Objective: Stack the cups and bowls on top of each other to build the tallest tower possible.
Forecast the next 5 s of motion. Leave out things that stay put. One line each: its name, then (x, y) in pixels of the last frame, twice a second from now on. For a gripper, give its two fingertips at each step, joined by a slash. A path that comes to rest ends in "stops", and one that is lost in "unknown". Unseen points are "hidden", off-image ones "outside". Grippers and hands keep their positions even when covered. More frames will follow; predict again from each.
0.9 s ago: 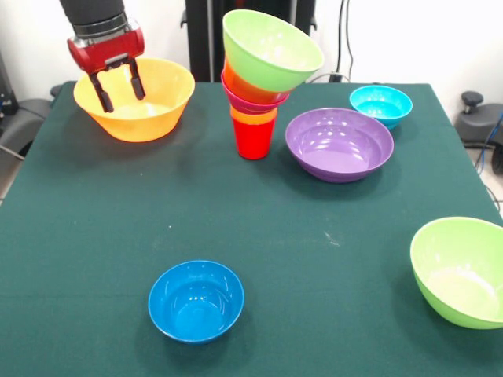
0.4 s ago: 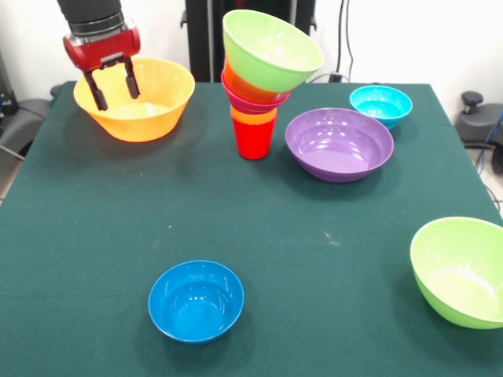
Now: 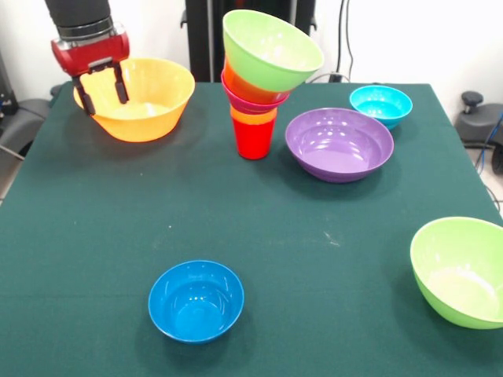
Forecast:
large yellow bowl: (134, 99) (134, 99) (138, 99) (138, 99) (138, 99) (137, 100) (137, 99) (134, 95) (124, 91) (112, 81) (107, 71)
gripper: (123, 105)/(98, 114) (113, 118)/(89, 126) (116, 122)/(93, 130) (114, 121)/(92, 129) (106, 121)/(95, 125) (102, 121)/(98, 123) (102, 115)/(98, 116) (89, 103)/(88, 103) (73, 93)/(73, 93) (64, 79)/(64, 79) (58, 66)/(58, 66)

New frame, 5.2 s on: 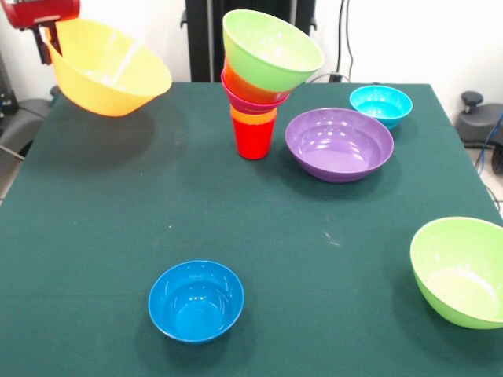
large yellow bowl: (108, 68) (112, 49) (113, 32) (114, 20) (120, 8) (121, 0) (126, 0) (137, 0) (153, 0) (170, 0) (182, 0)
gripper: (59, 64)/(59, 64) (62, 46)/(62, 46) (57, 23)/(57, 23) (54, 6)/(54, 6) outside outside outside outside outside outside outside

